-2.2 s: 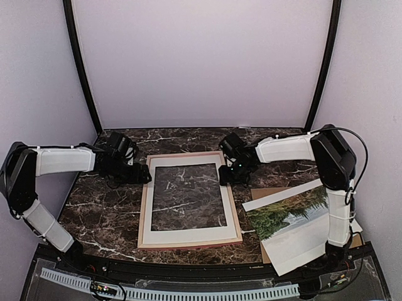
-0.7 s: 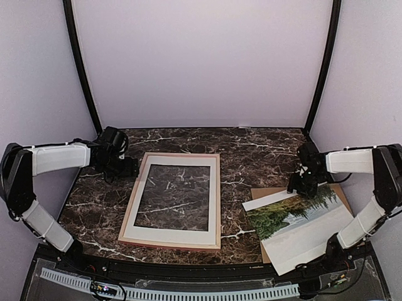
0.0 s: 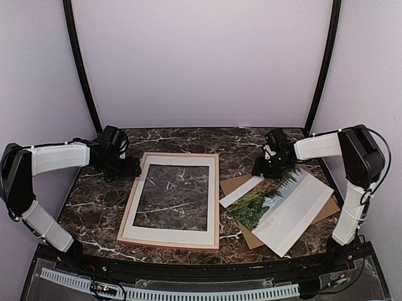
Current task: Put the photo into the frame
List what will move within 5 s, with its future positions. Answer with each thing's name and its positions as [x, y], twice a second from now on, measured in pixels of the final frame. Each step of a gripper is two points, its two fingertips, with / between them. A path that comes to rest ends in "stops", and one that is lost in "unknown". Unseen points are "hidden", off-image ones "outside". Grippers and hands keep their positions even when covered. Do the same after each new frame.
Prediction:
wooden picture frame with white mat: [173, 199] [165, 199] stops
landscape photo with white back: [277, 207] [270, 200] [268, 198] [268, 198] [268, 198] [268, 197] [267, 194] [266, 192] [265, 189] [262, 177] [257, 163]
brown backing board: [278, 202] [269, 199] stops
robot's left gripper: [120, 173]/[141, 171] [135, 172]/[155, 171] [176, 167]/[194, 169] [215, 189]/[232, 195] [220, 197]/[236, 203] [222, 197]/[236, 202] [221, 197]/[235, 202] [221, 197]/[235, 202] [221, 197]/[235, 202] [217, 194]/[233, 201] [228, 155]/[248, 175]
robot's right gripper: [252, 174]/[263, 177] [244, 173]/[257, 173] [288, 190]/[303, 195] [292, 209]/[305, 217] [291, 215]/[303, 223] [292, 213]/[300, 219] [293, 210]/[298, 214] [293, 207]/[297, 210] [293, 204]/[297, 207] [294, 178]/[294, 178] [280, 147]/[280, 147]

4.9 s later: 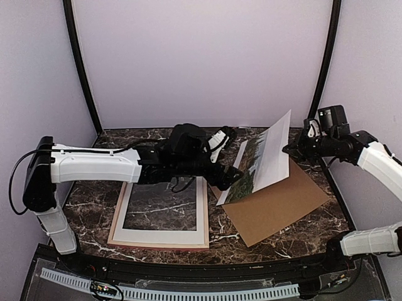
landscape photo with white back: [258, 164] [252, 159] [248, 155] [243, 153] [239, 134] [187, 150] [168, 165] [164, 174] [164, 171] stops
robot's left gripper: [224, 158]/[243, 176] [241, 161]/[257, 188] [241, 160]/[250, 173] [244, 165]/[245, 166] [224, 132]/[224, 133] [149, 134]/[149, 134] [129, 176]/[129, 176] [133, 173]/[133, 172] [134, 168]/[134, 168] [134, 166]/[134, 166] [133, 165]/[133, 164]
robot's right gripper: [283, 150]/[283, 150] [268, 136]/[268, 136] [266, 136]/[266, 136] [263, 132]/[267, 137] [268, 84]/[278, 98] [261, 100]/[272, 113] [233, 147]/[245, 156] [196, 181]/[209, 190] [192, 185]/[202, 197] [185, 188]/[194, 201] [185, 190]/[193, 203]

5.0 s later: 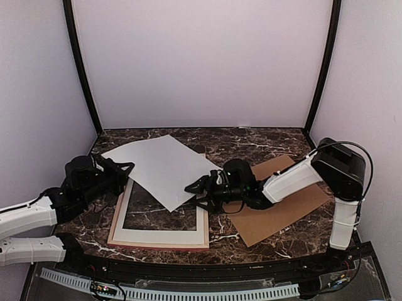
landscape photo with white back: [163, 168] [162, 176] [168, 178] [175, 175] [172, 167] [169, 159] [157, 151] [149, 171] [158, 187] [161, 194] [161, 198]
robot's left gripper: [133, 165]/[133, 165] [129, 176]/[129, 175] [130, 184]/[131, 178] [120, 189]/[126, 171] [105, 168]/[123, 154] [102, 170]/[124, 160] [79, 161]/[98, 147] [75, 160]/[94, 146] [77, 160]/[95, 146] [80, 163]/[98, 149] [81, 164]/[99, 151]
robot's right gripper: [186, 190]/[193, 203] [194, 181]/[198, 189] [202, 176]/[202, 176] [211, 166]/[211, 166] [204, 170]/[204, 171] [197, 157]/[197, 157] [165, 124]/[165, 124] [166, 142]/[166, 142] [191, 170]/[191, 171] [192, 179]/[192, 179] [193, 183]/[193, 183]

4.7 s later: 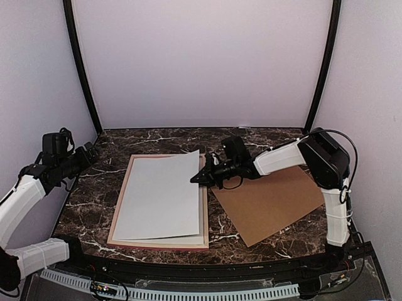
brown backing board: [268, 199] [268, 199] [268, 199] [268, 199] [268, 199] [268, 199] [267, 199] [266, 199] [266, 198] [264, 196] [260, 192]
robot's left gripper: [80, 164]/[99, 150] [82, 164]/[100, 151] [83, 165]/[101, 152] [86, 167]/[104, 154] [93, 166]/[109, 153] [122, 166]/[140, 160] [175, 170]/[194, 173] [207, 168]/[225, 174] [219, 172]/[236, 178] [222, 176]/[236, 181] [215, 192]/[226, 194]
robot's right gripper: [191, 182]/[191, 182] [193, 184]/[193, 184] [189, 181]/[195, 186] [192, 181]/[202, 186] [208, 172]/[221, 175] [271, 178]/[283, 182] [306, 192]/[316, 201] [306, 194]/[316, 204] [301, 200]/[310, 211] [300, 197]/[309, 208] [294, 177]/[304, 185]

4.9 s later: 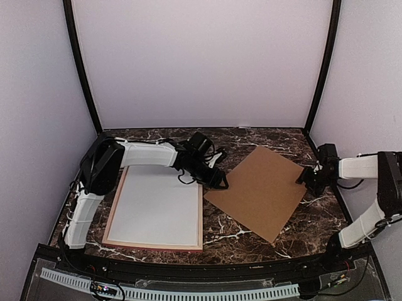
brown backing board: [259, 192] [262, 194] [262, 194] [259, 194] [258, 193] [257, 187] [257, 181] [253, 173] [239, 166] [227, 161] [219, 158]
robot's left gripper: [216, 185]/[228, 188] [217, 197]/[229, 198] [216, 184]/[231, 185] [217, 189]/[231, 190] [219, 192]/[232, 191] [216, 192]/[229, 190] [217, 194]/[230, 192] [218, 193]/[232, 192] [227, 153]/[242, 149] [229, 137]/[245, 131] [222, 139]/[240, 133]
robot's right gripper: [296, 181]/[306, 190] [294, 170]/[305, 177] [293, 183]/[304, 190] [290, 184]/[301, 191] [289, 183]/[297, 189] [290, 170]/[295, 175] [282, 161]/[285, 166] [277, 143]/[281, 151] [260, 132]/[264, 141] [239, 123]/[243, 132] [228, 115]/[232, 126]

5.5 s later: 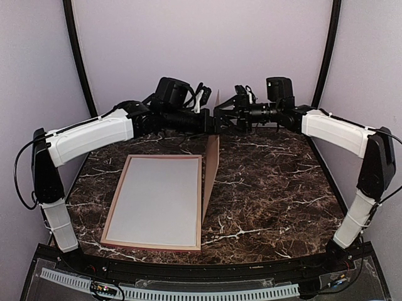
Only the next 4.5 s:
brown backing board: [212, 156] [206, 155] [198, 156] [192, 157] [192, 159] [195, 171] [179, 157] [151, 139] [131, 132] [132, 132]
robot's left gripper: [213, 131]/[232, 126] [191, 122]/[207, 116] [184, 124]/[202, 118] [184, 125]/[197, 121] [182, 129]/[189, 127] [178, 142]/[179, 142] [160, 142]/[160, 142] [121, 119]/[122, 118] [101, 114]/[101, 113] [103, 114]/[103, 113]
robot's right gripper: [215, 111]/[219, 122] [206, 108]/[209, 120] [197, 110]/[200, 122] [192, 116]/[195, 127] [212, 123]/[216, 133] [218, 139]/[222, 148] [230, 137]/[238, 144] [218, 162]/[231, 165] [195, 189]/[208, 189] [196, 192]/[205, 193]

